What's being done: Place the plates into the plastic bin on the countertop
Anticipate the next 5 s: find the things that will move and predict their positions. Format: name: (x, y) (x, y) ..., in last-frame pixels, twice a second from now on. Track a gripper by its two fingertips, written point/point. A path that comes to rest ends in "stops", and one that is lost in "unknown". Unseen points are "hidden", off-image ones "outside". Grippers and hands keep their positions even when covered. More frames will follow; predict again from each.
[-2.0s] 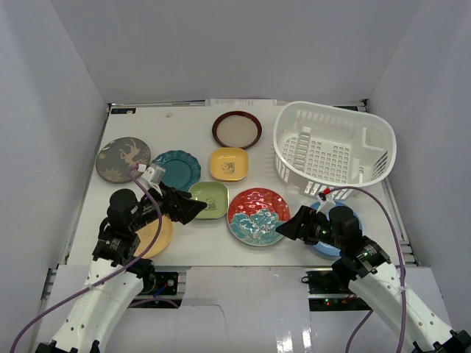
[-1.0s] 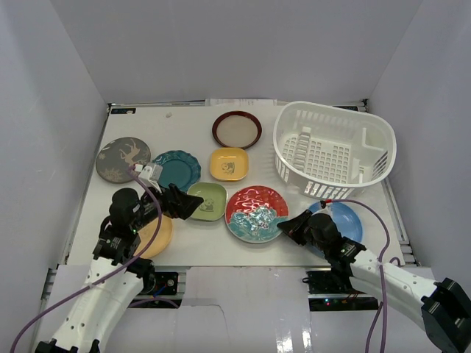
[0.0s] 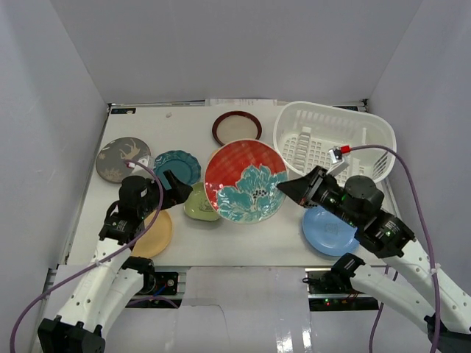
red and teal floral plate: (246, 181) (283, 113) (338, 131) (321, 160) (323, 165) stops
gray reindeer plate: (123, 160) (123, 160) (123, 160) (123, 160) (123, 160) (123, 160) (126, 152) (132, 147) (171, 136) (210, 153) (237, 155)
robot's left gripper: (172, 193)/(191, 187) (173, 188)/(191, 180) (173, 179)/(190, 169) (140, 177)/(151, 160) (118, 192)/(123, 173) (118, 188)/(121, 172) (118, 170)/(118, 170) (117, 163)/(117, 163) (161, 158)/(161, 158) (187, 170)/(187, 170) (177, 150)/(186, 144)
robot's right gripper: (279, 183)/(279, 183) (315, 114)/(316, 114) (360, 138)/(361, 139) (340, 155)/(348, 166) (337, 143)/(353, 157) (330, 142)/(346, 153) (293, 162)/(307, 165) (252, 173)/(266, 170) (223, 156)/(238, 154) (229, 155)/(244, 155) (260, 146)/(261, 147)

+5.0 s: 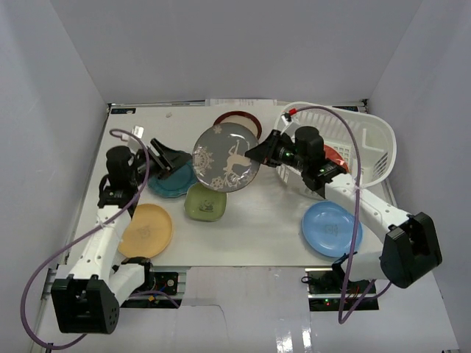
gray reindeer plate: (227, 157) (332, 131) (323, 158) (336, 167) (333, 163) stops
teal scalloped plate: (174, 174) (174, 174) (174, 174) (174, 174) (174, 174) (174, 174) (176, 172) (180, 167) (189, 157) (211, 162) (232, 169)
robot's left gripper: (183, 161)/(190, 155) (150, 160)/(166, 148) (142, 180)/(155, 165) (148, 181)/(156, 169) (150, 180)/(156, 169) (150, 180)/(155, 171) (153, 179)/(156, 172) (155, 171)/(155, 171) (149, 161)/(149, 161) (185, 161)/(185, 161) (200, 167)/(200, 167)
robot's right gripper: (248, 152)/(248, 152) (351, 138)/(352, 139) (339, 159)/(343, 164) (348, 155)/(362, 172) (343, 161)/(359, 176) (331, 167)/(353, 175) (320, 138)/(343, 144) (259, 181)/(277, 179) (236, 180)/(251, 177) (247, 151)/(264, 151) (250, 163)/(250, 163)

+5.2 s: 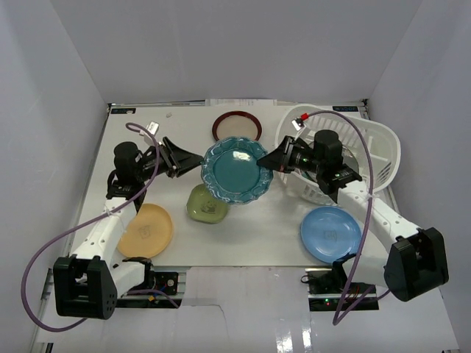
teal scalloped plate: (237, 171) (326, 130) (327, 151) (329, 166) (333, 167) stops
beige plate with dark red rim: (237, 130) (237, 130) (237, 130) (237, 130) (238, 130) (233, 131) (220, 131) (234, 144) (250, 154) (323, 146) (326, 167)
robot's left gripper: (200, 162)/(202, 158) (194, 146)/(203, 138) (204, 149)/(216, 142) (209, 140)/(219, 134) (215, 135)/(217, 134) (209, 129)/(209, 129) (193, 132)/(193, 132) (201, 156)/(201, 156) (188, 161)/(203, 162) (186, 192)/(202, 195) (185, 191)/(202, 196)
robot's right gripper: (258, 160)/(259, 160) (348, 135)/(348, 136) (348, 160)/(349, 162) (342, 162)/(357, 177) (336, 160)/(360, 166) (310, 143)/(335, 145) (262, 148)/(282, 144) (254, 156)/(260, 157) (280, 147)/(281, 147) (345, 159)/(346, 160) (346, 162)/(361, 176)

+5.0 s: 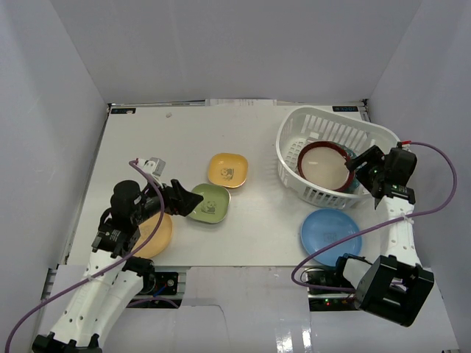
round blue plate: (331, 237) (331, 237) (331, 237) (324, 237) (315, 194) (319, 153) (334, 160) (341, 163) stops
round yellow plate: (144, 231) (144, 231) (144, 231) (144, 231) (144, 231) (144, 231) (144, 231) (144, 231) (143, 234) (144, 228) (221, 167)
robot's left gripper: (185, 191)/(202, 196) (185, 192)/(203, 197) (185, 192)/(203, 196) (185, 191)/(202, 196) (176, 181)/(196, 185) (175, 187)/(195, 190) (176, 188)/(196, 191) (169, 158)/(190, 162) (137, 142)/(161, 152) (150, 152)/(173, 159) (155, 156)/(178, 161)
robot's right gripper: (347, 163)/(359, 176) (331, 148)/(353, 157) (287, 223)/(308, 224) (302, 238)/(305, 238) (232, 218)/(232, 218) (326, 150)/(326, 150) (312, 153)/(326, 153) (225, 196)/(240, 191) (166, 234)/(181, 229) (167, 222)/(167, 222) (264, 128)/(264, 128)

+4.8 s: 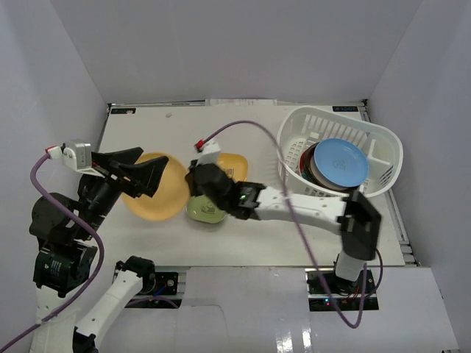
round yellow plate: (156, 187) (335, 132) (340, 152) (342, 161) stops
square yellow panda plate: (227, 170) (227, 170) (227, 170) (228, 166) (230, 158) (232, 149) (234, 145) (277, 102) (348, 150) (345, 156) (344, 157)
square green panda plate: (208, 203) (208, 203) (208, 203) (206, 198) (200, 191) (190, 184) (180, 167) (193, 164) (238, 159) (304, 158) (347, 144)
robot's left gripper: (143, 146)/(166, 154) (178, 190)/(198, 187) (180, 204)/(197, 195) (184, 204)/(194, 199) (182, 207)/(182, 207) (172, 194)/(172, 194) (161, 178)/(161, 178) (176, 175)/(176, 175) (222, 162)/(222, 162) (281, 160)/(281, 160) (328, 143)/(328, 143)
robot's right gripper: (188, 174)/(188, 174) (362, 148)/(363, 148) (351, 161)/(364, 173) (268, 157)/(284, 155) (233, 175)/(251, 172) (210, 158)/(223, 151) (216, 157)/(216, 157) (257, 104)/(257, 104) (320, 152)/(324, 153) (357, 95)/(358, 95) (349, 123)/(349, 123)

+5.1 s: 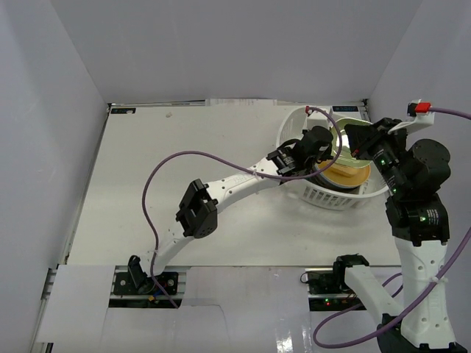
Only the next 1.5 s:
square green panda plate: (351, 143) (347, 154) stops
robot's left gripper: (329, 143)/(329, 143) (320, 143)/(336, 145) (285, 134)/(312, 141) (184, 171)/(203, 179)
robot's right gripper: (348, 124)/(348, 124) (349, 134)/(350, 134) (357, 137)/(377, 136) (351, 155)/(381, 154)

